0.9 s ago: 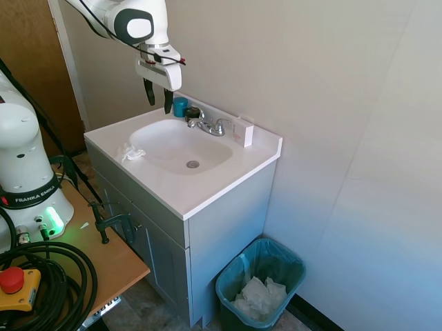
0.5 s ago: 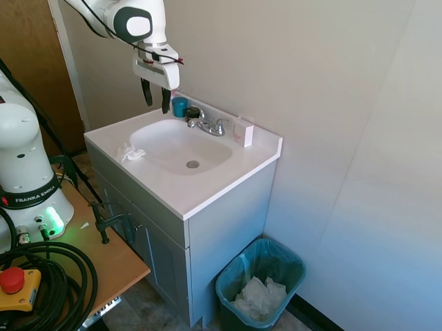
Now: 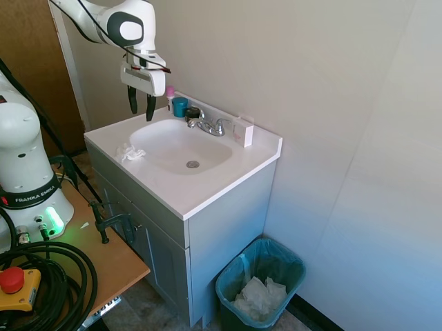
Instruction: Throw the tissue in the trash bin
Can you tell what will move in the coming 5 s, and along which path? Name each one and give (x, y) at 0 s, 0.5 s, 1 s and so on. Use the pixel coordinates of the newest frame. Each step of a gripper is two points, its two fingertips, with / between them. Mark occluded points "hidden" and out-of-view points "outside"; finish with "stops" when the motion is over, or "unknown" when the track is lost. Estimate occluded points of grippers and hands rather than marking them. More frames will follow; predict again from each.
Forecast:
crumpled white tissue: (131, 153) (130, 153) (130, 156) (131, 154) (131, 153) (134, 147) (167, 99) (242, 94) (252, 137) (262, 180) (271, 217)
robot gripper with black fingers: (135, 113)/(148, 121) (119, 134)/(132, 143) (122, 150)/(135, 159) (126, 150)/(135, 156) (129, 149)/(134, 154) (134, 145)/(136, 147) (169, 94)/(171, 96) (247, 85)/(250, 86) (258, 118)/(263, 120) (269, 151)/(276, 153) (278, 179)/(288, 181)

